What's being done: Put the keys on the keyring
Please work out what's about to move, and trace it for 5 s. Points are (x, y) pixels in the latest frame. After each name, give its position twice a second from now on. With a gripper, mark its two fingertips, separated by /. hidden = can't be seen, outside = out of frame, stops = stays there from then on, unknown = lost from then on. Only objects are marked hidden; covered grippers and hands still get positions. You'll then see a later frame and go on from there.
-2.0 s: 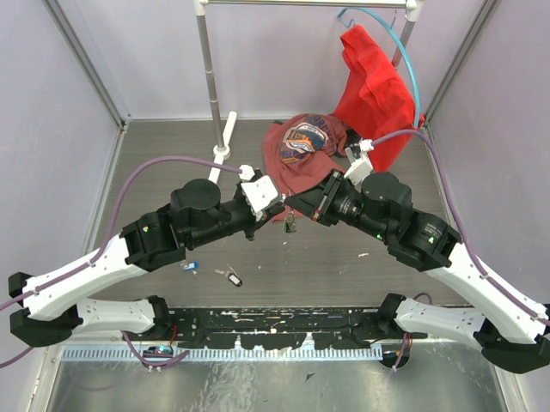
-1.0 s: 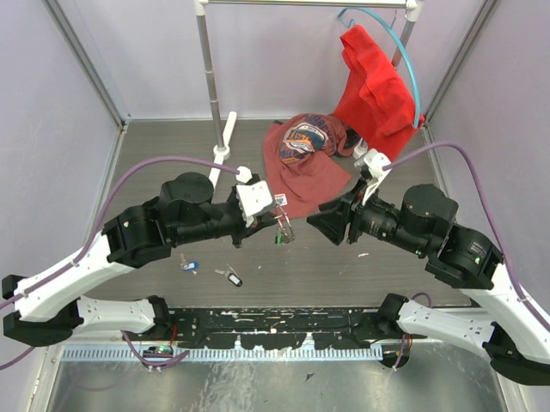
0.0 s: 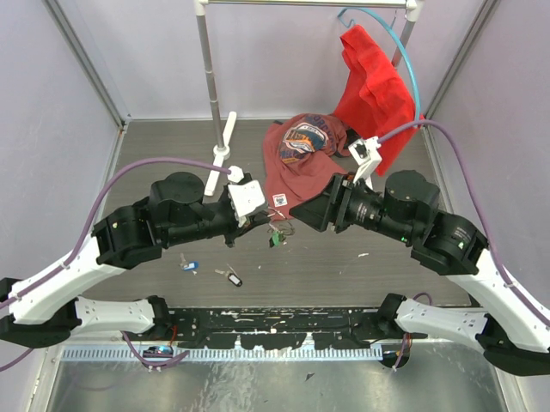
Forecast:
metal keyring with tagged keys: (280, 227) (280, 222) (281, 220) (280, 223) (278, 220) (278, 208) (281, 202) stops
robot's left gripper: (269, 217)/(269, 217) (271, 212)/(271, 212) (272, 211)/(272, 211) (273, 214)/(273, 214) (268, 209)/(268, 209) (269, 198)/(269, 198) (271, 193)/(271, 193) stops
robot's right gripper: (292, 210)/(304, 207) (282, 210)/(291, 211) (276, 205)/(283, 206) (295, 201)/(308, 190) (286, 191)/(300, 189) (292, 189)/(300, 191) (280, 197)/(286, 200) (278, 196)/(284, 200) (279, 190)/(284, 194) stops

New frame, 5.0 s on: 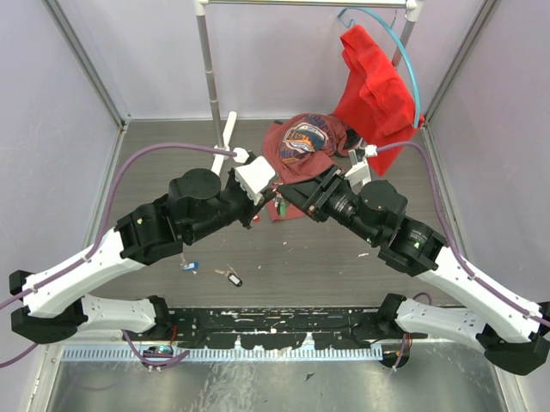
metal keyring with tagged keys: (280, 199) (280, 198) (281, 198) (282, 198) (280, 214) (274, 249) (272, 262) stops
robot's left gripper: (275, 192)/(275, 192) (276, 193)/(276, 193) (277, 192)/(277, 192) (277, 191)/(277, 191) (275, 191)/(275, 191) (271, 200)/(272, 202) (255, 211)/(258, 213) (235, 224)/(240, 226) (247, 258)/(251, 260) (258, 264)/(262, 267) (241, 251)/(247, 253)
robot's right gripper: (280, 186)/(284, 191) (279, 187)/(282, 190) (279, 186)/(281, 189) (280, 184)/(281, 186) (280, 184)/(280, 184) (284, 178)/(284, 178) (298, 204)/(308, 206) (282, 253)/(293, 251) (288, 252)/(298, 251) (286, 256)/(296, 255) (267, 269)/(277, 267)

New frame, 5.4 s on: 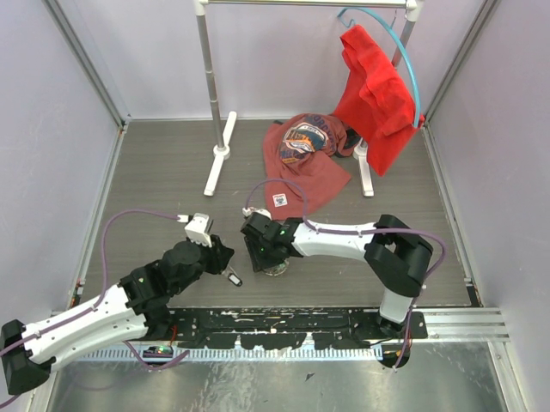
metal keyring with tagged keys: (273, 263) (273, 262) (273, 262) (268, 250) (261, 231) (261, 217) (270, 210) (272, 211) (273, 219) (272, 222) (269, 224)
robot's left gripper: (225, 247)/(232, 249) (225, 250)/(233, 252) (225, 249)/(232, 252) (225, 249)/(232, 252) (231, 235)/(239, 239) (248, 212)/(255, 220) (261, 203)/(268, 214) (266, 204)/(269, 208) (266, 203)/(266, 203) (260, 207)/(260, 207) (258, 212)/(258, 212)
robot's right gripper: (256, 269)/(266, 265) (254, 265)/(264, 262) (255, 263)/(264, 260) (259, 260)/(261, 260) (255, 236)/(257, 236) (265, 205)/(267, 205) (269, 197)/(270, 198) (268, 198)/(269, 199) (265, 198)/(272, 201) (278, 195)/(284, 199) (265, 201)/(271, 204)

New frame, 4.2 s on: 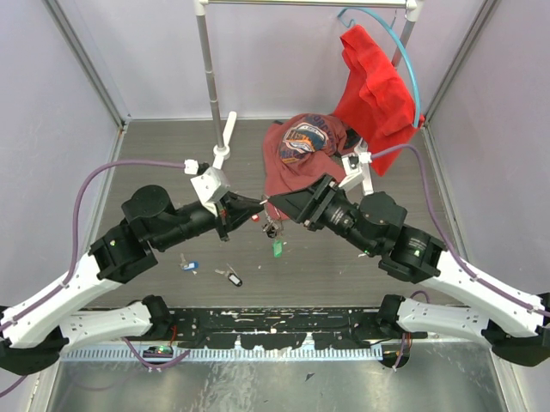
robot's left gripper: (263, 204)/(263, 204) (259, 209)/(259, 209) (256, 212)/(256, 212) (256, 212)/(256, 212) (255, 210)/(255, 210) (254, 207)/(254, 207) (254, 207)/(254, 207) (255, 207)/(255, 207) (247, 204)/(251, 214) (230, 202)/(243, 220) (238, 205)/(251, 221)
robot's right gripper: (272, 197)/(280, 201) (272, 197)/(278, 200) (260, 204)/(265, 207) (271, 200)/(276, 203) (273, 200)/(279, 204) (265, 202)/(269, 205) (258, 202)/(262, 205) (258, 201)/(260, 203) (263, 201)/(264, 201) (277, 198)/(277, 198) (280, 196)/(280, 197)

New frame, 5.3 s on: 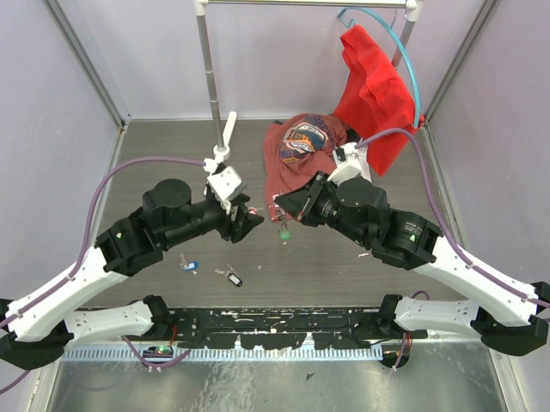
robot's left gripper: (251, 199)/(264, 217) (256, 191)/(268, 208) (252, 191)/(265, 207) (252, 191)/(263, 207) (255, 192)/(265, 207) (261, 196)/(269, 210) (268, 196)/(276, 211) (275, 199)/(277, 204) stops

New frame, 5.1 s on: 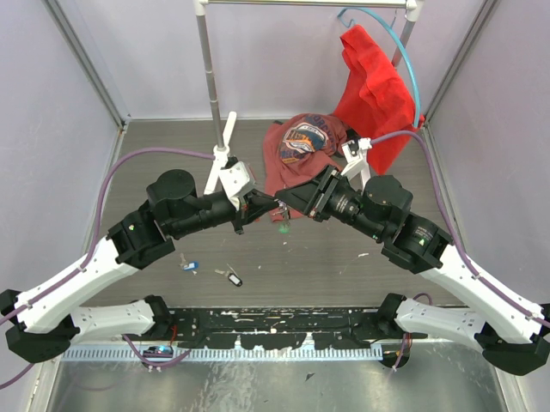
metal keyring with tagged keys: (284, 209) (283, 210) (289, 208) (290, 209) (293, 210) (301, 213) (309, 215) (312, 218) stops
robot's left gripper: (278, 202)/(278, 202) (278, 202)/(278, 202) (254, 198)/(259, 208) (257, 202)/(264, 215) (269, 197)/(276, 210) (275, 197)/(280, 206) (230, 213)/(240, 218) (211, 261)/(225, 264) (223, 272)/(236, 274) (228, 274)/(235, 276) (228, 276)/(232, 277)
robot's right gripper: (278, 193)/(282, 194) (279, 193)/(279, 194) (286, 193)/(286, 194) (286, 193)/(287, 193) (284, 192)/(284, 192) (283, 193)/(284, 193) (302, 198)/(302, 198) (306, 203)/(307, 203) stops

